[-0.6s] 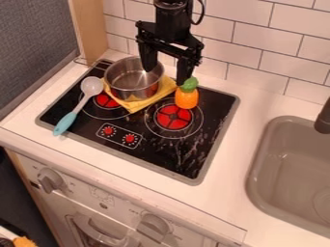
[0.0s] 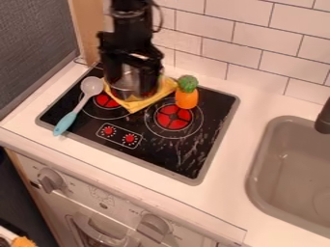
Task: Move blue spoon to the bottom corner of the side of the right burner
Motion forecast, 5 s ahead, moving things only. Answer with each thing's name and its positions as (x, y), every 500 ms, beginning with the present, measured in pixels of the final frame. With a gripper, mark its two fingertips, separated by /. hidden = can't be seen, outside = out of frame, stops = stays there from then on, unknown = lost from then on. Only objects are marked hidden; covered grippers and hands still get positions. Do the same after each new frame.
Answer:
spoon with blue handle: (79, 105) (78, 105) (77, 105) (76, 105) (76, 106) (63, 106) (51, 101) (104, 127) (141, 142) (154, 145) (166, 148)
black robot gripper: (112, 82)/(146, 95) (82, 98)/(115, 110) (53, 113)/(84, 124) (41, 123)/(68, 132) (46, 132)/(62, 137) (32, 133)/(47, 138) (19, 133)/(38, 137) (75, 162)/(93, 169) (110, 174)/(127, 182) (123, 175)/(143, 183) (136, 176)/(160, 185)

